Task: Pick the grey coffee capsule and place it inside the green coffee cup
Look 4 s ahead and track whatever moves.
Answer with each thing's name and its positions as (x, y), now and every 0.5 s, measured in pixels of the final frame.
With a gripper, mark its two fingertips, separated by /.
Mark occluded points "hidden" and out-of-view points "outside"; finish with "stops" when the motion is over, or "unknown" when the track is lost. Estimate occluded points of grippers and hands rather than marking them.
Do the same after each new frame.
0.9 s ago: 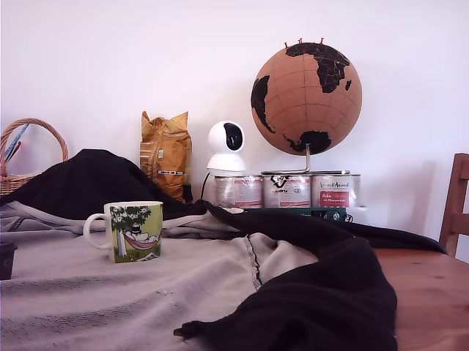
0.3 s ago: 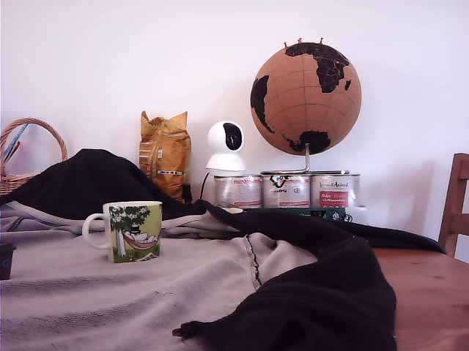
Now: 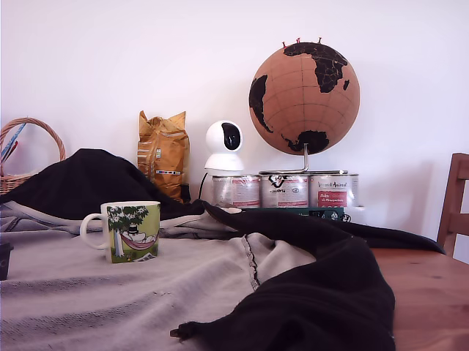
gripper: outside outside outside outside/(23, 277) (27, 227)/(43, 222) (136, 178)/(149, 174) (129, 203)/(154, 196) (105, 104)/(126, 101) (33, 49)/(34, 49)

